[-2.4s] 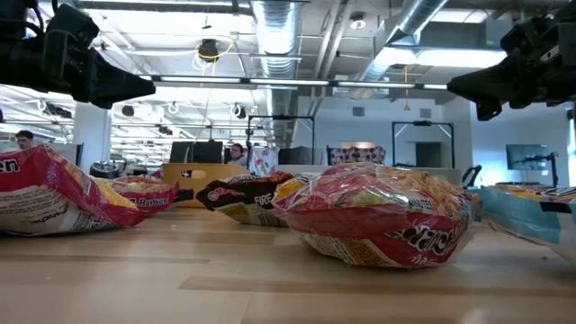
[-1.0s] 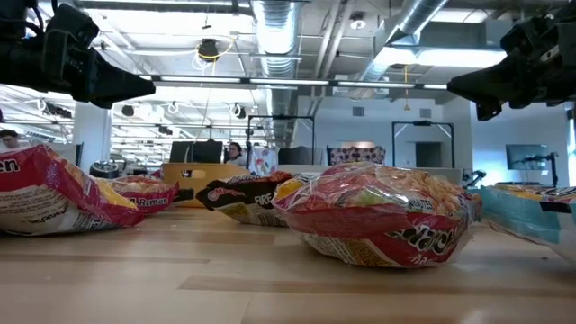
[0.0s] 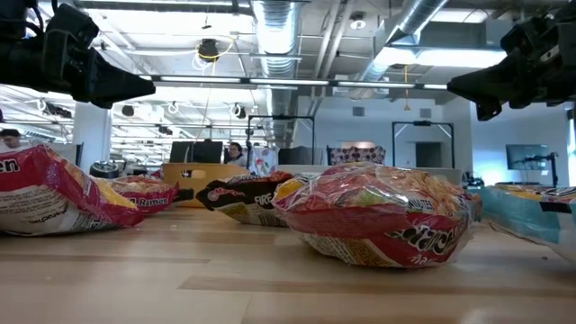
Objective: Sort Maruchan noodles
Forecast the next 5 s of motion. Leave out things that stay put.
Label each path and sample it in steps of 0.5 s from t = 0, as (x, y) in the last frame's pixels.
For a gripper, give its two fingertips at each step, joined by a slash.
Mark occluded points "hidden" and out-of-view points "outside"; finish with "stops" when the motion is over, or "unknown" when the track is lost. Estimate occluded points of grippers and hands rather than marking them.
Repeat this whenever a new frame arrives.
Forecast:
robot's right gripper: (452, 80)/(447, 85) (452, 79)/(447, 84) (452, 78)/(448, 85) (452, 77)/(448, 85) (452, 74)/(447, 81) (450, 75)/(446, 82) (447, 75)/(442, 86) outside/(458, 15) outside outside (405, 27)/(403, 46)

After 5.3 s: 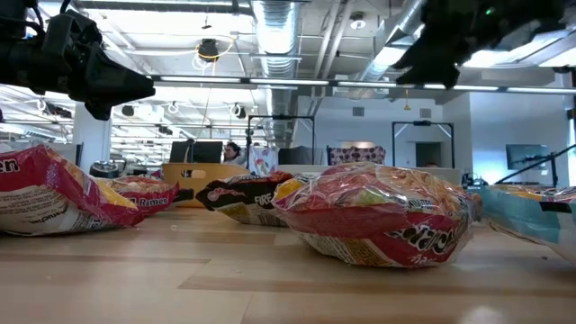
red ramen noodle packet: (419, 200) (419, 200) (419, 200) (420, 199) (427, 196) (432, 189) (441, 183) (423, 159) (385, 133) (351, 113) (328, 104)
robot's right gripper: (391, 68)/(394, 85) (384, 131)/(390, 142) (390, 170)/(395, 176) (399, 198)/(402, 201) (407, 217)/(408, 219) (407, 205)/(407, 205) (402, 178)/(402, 178) (393, 150)/(393, 150) (359, 115)/(359, 115) (335, 105)/(335, 105) (323, 85)/(323, 85)

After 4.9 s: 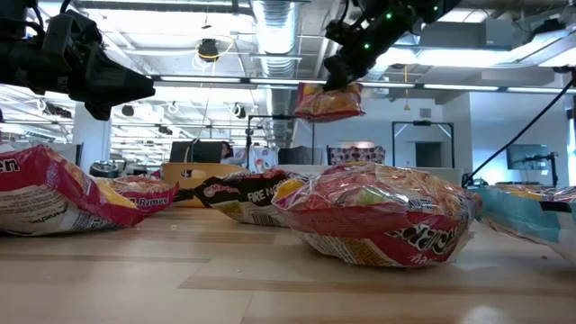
red ramen noodle packet: (329, 102) (321, 115) (313, 128) (311, 134) (311, 139) (312, 142) (312, 155) (311, 165) (311, 171) stops
robot's right gripper: (324, 89)/(324, 89) (320, 79)/(320, 79) (308, 111)/(308, 111) (305, 133)/(305, 133) (307, 131)/(307, 130) (309, 128)/(309, 128) (307, 138)/(307, 137) (302, 149)/(302, 149) (304, 153)/(307, 150) (300, 135)/(303, 133) (304, 148)/(307, 149)

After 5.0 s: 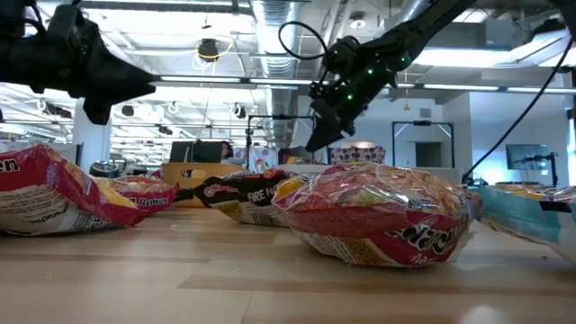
robot's left gripper: (153, 85)/(152, 77) (146, 8)/(142, 0) outside outside (226, 22)/(230, 21) (258, 71)/(262, 70) (288, 114)/(292, 113) (299, 132)/(302, 131) (295, 164)/(299, 163) (294, 177)/(297, 175) (297, 181)/(300, 180)
robot's right gripper: (305, 148)/(308, 149) (283, 126)/(285, 127) (272, 55)/(273, 57) (300, 40)/(300, 43) (312, 2)/(312, 6) outside outside stops

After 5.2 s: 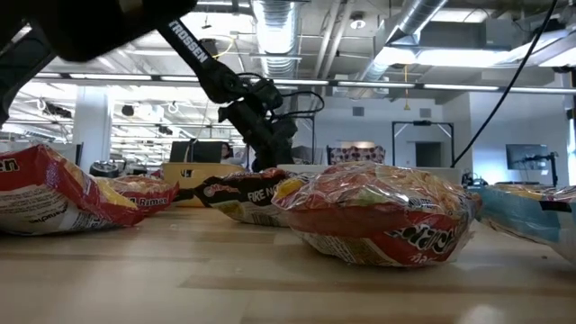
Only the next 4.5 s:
robot's left gripper: (296, 180)/(299, 177) (286, 155)/(287, 150) (273, 123)/(273, 116) (255, 97)/(254, 88) (215, 73)/(214, 64) (202, 50)/(200, 40) (203, 68)/(201, 59) (202, 70)/(200, 61) (200, 71)/(199, 62) (197, 73)/(196, 64)
robot's right gripper: outside outside outside outside/(375, 0) (376, 6)/(373, 15) (342, 10)/(339, 22) (311, 11)/(308, 21) (306, 29)/(305, 41) (304, 85)/(301, 102) (303, 148)/(302, 155)

